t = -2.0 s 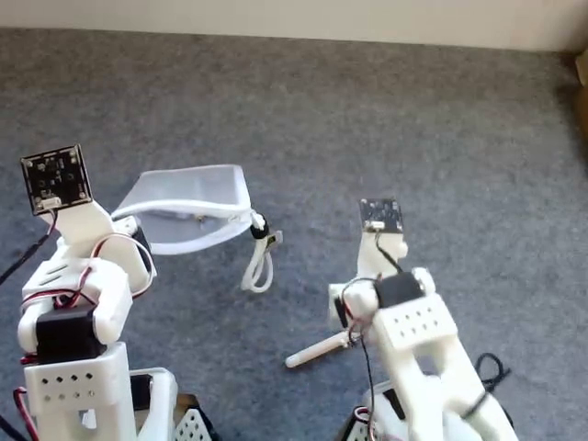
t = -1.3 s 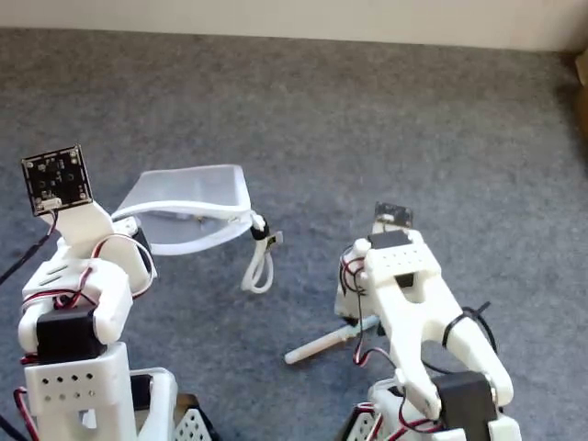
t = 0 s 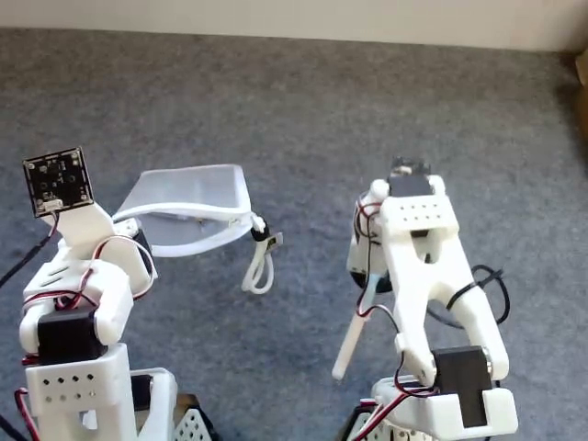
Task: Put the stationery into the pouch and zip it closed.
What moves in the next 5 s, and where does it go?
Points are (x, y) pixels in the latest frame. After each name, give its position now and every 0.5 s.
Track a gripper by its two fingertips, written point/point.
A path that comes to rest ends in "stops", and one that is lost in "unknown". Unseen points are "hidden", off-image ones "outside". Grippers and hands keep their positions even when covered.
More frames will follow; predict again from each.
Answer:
white pen with light blue cap: (359, 318) (349, 307) (330, 282) (303, 250) (270, 222) (238, 193) (221, 201) (207, 218) (202, 231) (211, 229) (218, 214)
right gripper: (369, 288)/(382, 289) (354, 269)/(369, 271) (333, 237)/(349, 238) (302, 209)/(320, 207) (263, 190)/(281, 185) (223, 172)/(243, 163) (205, 189)/(221, 176) (192, 215)/(204, 198) (189, 239)/(197, 218) (196, 249)/(206, 221) (199, 244)/(216, 206)

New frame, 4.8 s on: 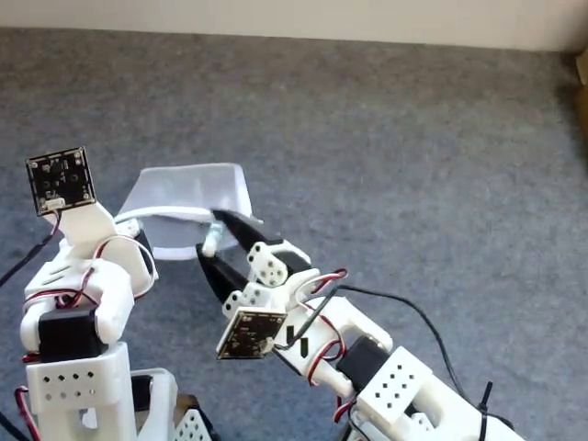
white pen with light blue cap: (217, 221) (220, 204) (220, 200) (220, 200) (220, 200) (220, 200) (220, 198) (220, 199) (220, 200) (221, 205) (231, 199)
translucent zipper pouch: (185, 210) (185, 210) (185, 210) (185, 210) (185, 210) (185, 210) (185, 209) (184, 210) (183, 212) (183, 216) (210, 208)
left gripper: (117, 223)/(126, 223) (117, 223)/(127, 223) (118, 223)/(127, 223) (118, 223)/(127, 223) (118, 223)/(127, 223) (118, 223)/(127, 223) (118, 223)/(127, 223) (118, 224)/(127, 224) (118, 224)/(127, 224) (118, 224)/(127, 224) (167, 213)/(178, 215)
right gripper: (198, 244)/(212, 210) (201, 244)/(221, 200) (232, 247)/(261, 204) (241, 248)/(274, 210) (240, 254)/(274, 220) (249, 244)/(283, 218) (241, 229)/(276, 200) (243, 232)/(265, 215) (246, 236)/(254, 229) (243, 264)/(253, 255) (243, 305)/(253, 294)

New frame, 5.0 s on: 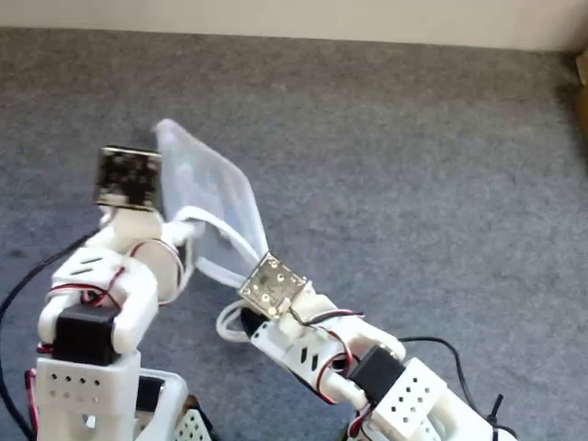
white pen with light blue cap: (231, 199) (227, 205) (224, 210) (220, 216) (218, 208) (215, 200) (212, 193) (212, 193) (212, 193) (212, 193) (210, 186)
translucent zipper pouch: (210, 208) (206, 220) (202, 232) (198, 243) (197, 235) (196, 227) (195, 220) (195, 220) (195, 220) (195, 220) (190, 210)
left gripper: (167, 213)/(178, 215) (158, 210)/(190, 215) (149, 208)/(202, 214) (141, 205)/(213, 214) (122, 227)/(192, 229) (104, 249)/(171, 243) (90, 268)/(155, 255) (91, 270)/(157, 258) (93, 271)/(158, 260) (93, 272)/(159, 261) (88, 266)/(155, 254)
right gripper: (243, 305)/(253, 294) (245, 297)/(255, 287) (247, 289)/(256, 281) (250, 281)/(258, 274) (256, 277)/(265, 270) (262, 273)/(272, 267) (269, 273)/(280, 266) (278, 285)/(292, 276) (280, 285)/(293, 276) (279, 282)/(290, 275) (270, 255)/(282, 248)

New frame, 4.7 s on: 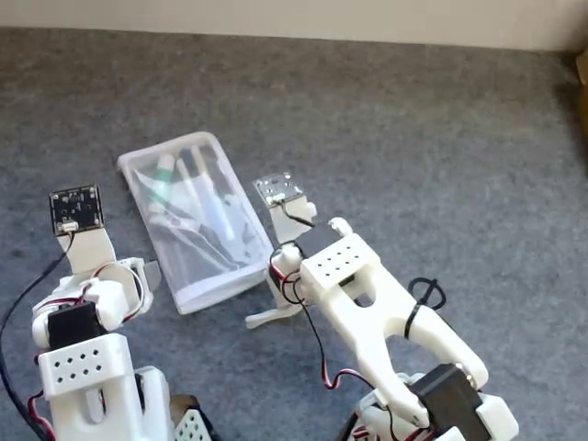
white pen with light blue cap: (212, 193) (208, 181) (204, 169) (200, 157) hidden hidden hidden hidden hidden hidden hidden
translucent zipper pouch: (195, 220) (187, 204) (180, 187) (173, 170) (161, 169) (149, 167) (183, 166) (221, 175) (255, 192) (289, 208) (297, 205)
left gripper: (94, 273)/(159, 262) (84, 262)/(153, 249) (74, 250)/(147, 237) (64, 239)/(141, 224) (66, 225)/(141, 209) (67, 211)/(141, 194) (108, 185)/(167, 174) (146, 187)/(202, 190) (177, 211)/(238, 230) (208, 235)/(274, 271) (234, 232)/(288, 273)
right gripper: (278, 281)/(289, 275) (265, 237)/(277, 230) (252, 194)/(265, 185) (239, 150)/(253, 141) (223, 154)/(239, 144) (208, 157)/(225, 148) (217, 194)/(233, 182) (237, 216)/(254, 204) (261, 224)/(278, 213) (285, 232)/(303, 221) (288, 231)/(307, 221)

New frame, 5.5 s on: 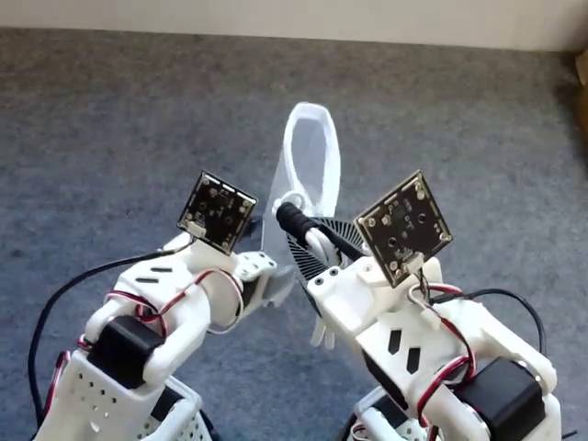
translucent zipper pouch: (299, 198) (280, 199) (252, 209) (225, 223) (227, 223) (240, 216) (248, 211) (239, 207) (234, 206) (242, 218) (249, 229)
left gripper: (258, 221)/(298, 266) (235, 218)/(255, 236) (216, 225)/(240, 242) (206, 237)/(259, 273) (202, 232)/(259, 265) (201, 231)/(248, 259) (200, 230)/(238, 252) (203, 225)/(229, 241) (207, 224)/(223, 235) (216, 237)/(228, 247) (224, 250)/(233, 259)
right gripper: (287, 228)/(305, 218) (285, 232)/(303, 222) (278, 242)/(296, 231) (268, 252)/(287, 241) (267, 254)/(286, 242) (267, 254)/(285, 242) (265, 257)/(283, 245) (256, 268)/(273, 255) (255, 271)/(272, 258) (287, 243)/(303, 230) (318, 216)/(335, 202)

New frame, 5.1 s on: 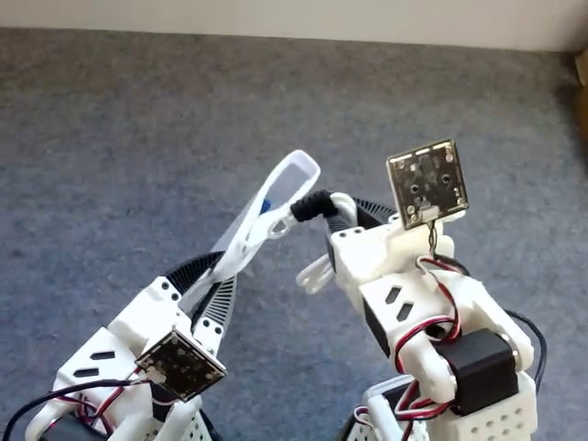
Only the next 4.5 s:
translucent zipper pouch: (251, 232) (252, 233) (253, 234) (254, 235) (253, 235) (231, 220) (175, 186) (148, 175) (166, 202) (186, 224)
left gripper: (226, 253)/(234, 262) (228, 255)/(236, 264) (230, 257)/(239, 266) (232, 259)/(241, 268) (228, 261)/(237, 269) (207, 248)/(217, 255) (158, 213)/(172, 219) (142, 193)/(157, 198) (177, 201)/(192, 208) (201, 222)/(226, 233)
right gripper: (324, 210)/(341, 197) (351, 195)/(367, 183) (377, 179)/(394, 169) (403, 164)/(421, 155) (427, 183)/(447, 180) (440, 212)/(461, 212) (437, 253)/(460, 257) (431, 290)/(453, 294) (420, 317)/(439, 321) (414, 326)/(434, 330)

